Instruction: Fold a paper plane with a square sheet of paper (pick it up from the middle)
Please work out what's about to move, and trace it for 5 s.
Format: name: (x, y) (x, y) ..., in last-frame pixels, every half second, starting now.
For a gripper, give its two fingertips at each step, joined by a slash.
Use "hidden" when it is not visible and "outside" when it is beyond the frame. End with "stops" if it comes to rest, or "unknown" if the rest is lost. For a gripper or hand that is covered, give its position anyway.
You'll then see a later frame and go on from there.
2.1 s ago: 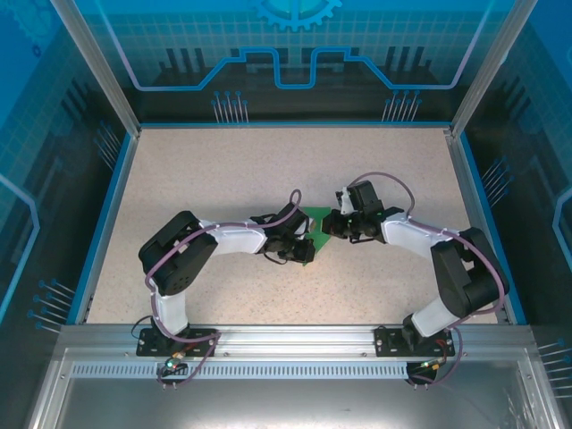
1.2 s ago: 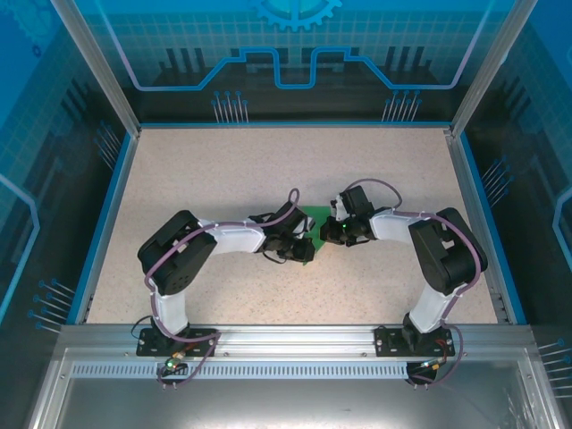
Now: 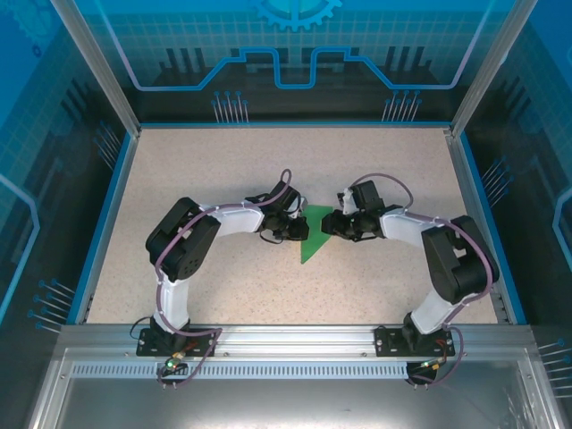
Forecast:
robot's right gripper: (322, 229)/(328, 231) (327, 235)/(336, 238) (324, 233)/(333, 237) (321, 229)/(328, 233) (319, 229)/(322, 230) (315, 232)/(317, 233) (311, 231)/(315, 232) (311, 234)/(313, 235) (317, 239)/(326, 242) (320, 239)/(330, 243) (320, 237)/(327, 240)

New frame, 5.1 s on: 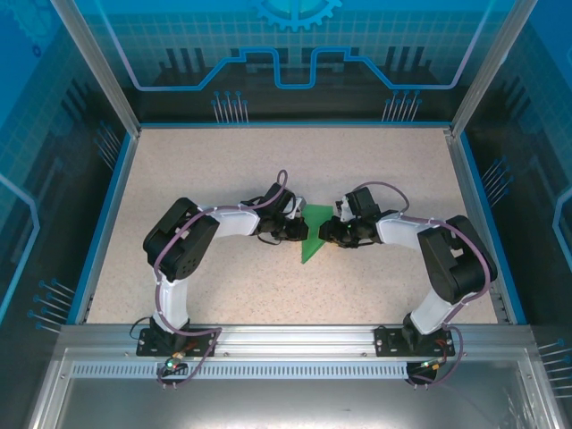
robot's right gripper: (320, 237)/(326, 239) (321, 235)/(322, 235) (314, 232)/(315, 232) (310, 230)/(311, 230) (308, 231)/(309, 231) (307, 232)/(307, 232) (304, 234)/(305, 234) stops

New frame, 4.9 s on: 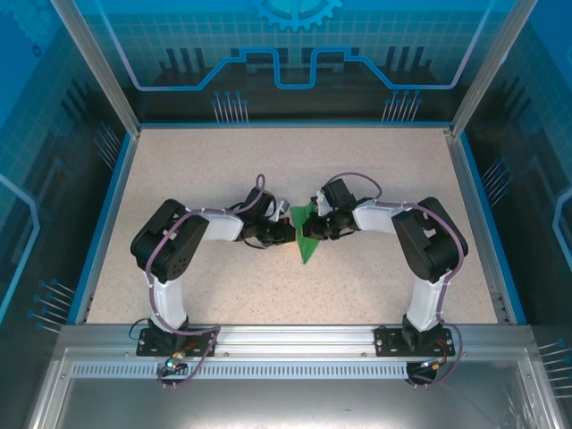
robot's left gripper: (296, 239)/(296, 239) (296, 239)/(296, 239) (296, 239)/(296, 239) (296, 239)/(296, 239) (296, 237)/(296, 237) (292, 227)/(292, 227) (301, 211)/(301, 211) (302, 221)/(302, 221) (302, 226)/(302, 226) (301, 229)/(301, 229) (301, 232)/(301, 232)

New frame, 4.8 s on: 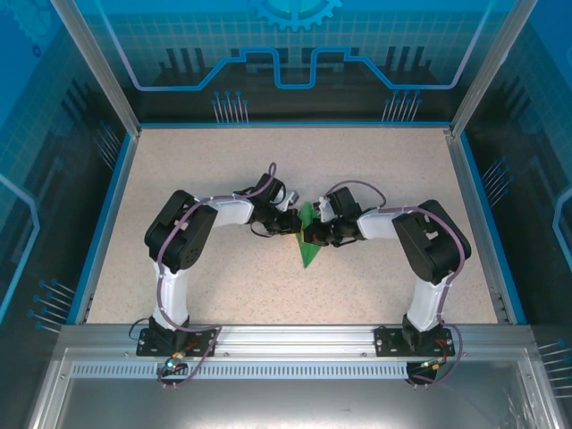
green folded paper: (310, 233) (311, 232) (312, 232) (312, 232) (314, 232) (314, 232) (314, 232) (315, 232) (316, 233) (319, 234) (322, 234)
robot's left gripper: (301, 232)/(301, 232) (301, 232)/(301, 232) (301, 232)/(301, 232) (301, 232)/(301, 232) (301, 232)/(304, 232) (309, 231)/(313, 231) (303, 252)/(310, 252) (303, 256)/(308, 257) (308, 255)/(309, 256) (313, 258)/(314, 258) (315, 258)/(315, 258)
robot's right gripper: (303, 240)/(303, 240) (307, 233)/(309, 233) (306, 219)/(308, 219) (309, 222)/(311, 222) (311, 222)/(312, 222) (311, 222)/(312, 222) (312, 222)/(313, 222) (312, 222)/(313, 222) (313, 222)/(313, 222) (316, 222)/(317, 223) (320, 223)/(321, 224)

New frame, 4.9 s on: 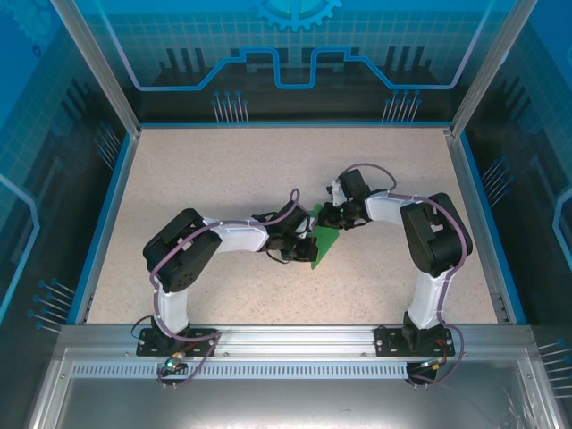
robot's left gripper: (315, 259)/(315, 259) (313, 258)/(316, 258) (306, 258)/(313, 259) (306, 256)/(314, 257) (305, 255)/(313, 257) (305, 256)/(310, 257) (305, 256)/(308, 256) (305, 256)/(308, 257) (306, 256)/(308, 256) (306, 256)/(308, 256) (311, 247)/(315, 247)
robot's right gripper: (319, 223)/(321, 223) (320, 223)/(321, 223) (321, 223)/(321, 223) (321, 223)/(321, 223) (321, 223)/(321, 223) (321, 223)/(321, 223) (321, 223)/(321, 223) (321, 216)/(324, 217) (312, 235)/(312, 235) stops

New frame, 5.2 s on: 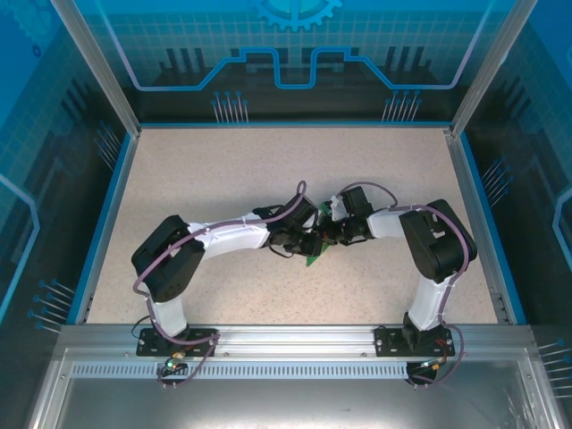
robot's left gripper: (316, 251)/(318, 251) (314, 257)/(316, 257) (311, 259)/(313, 260) (312, 261)/(313, 261) (309, 265)/(310, 265) (307, 272)/(308, 272) (308, 261)/(309, 261) (312, 254)/(313, 254) stops

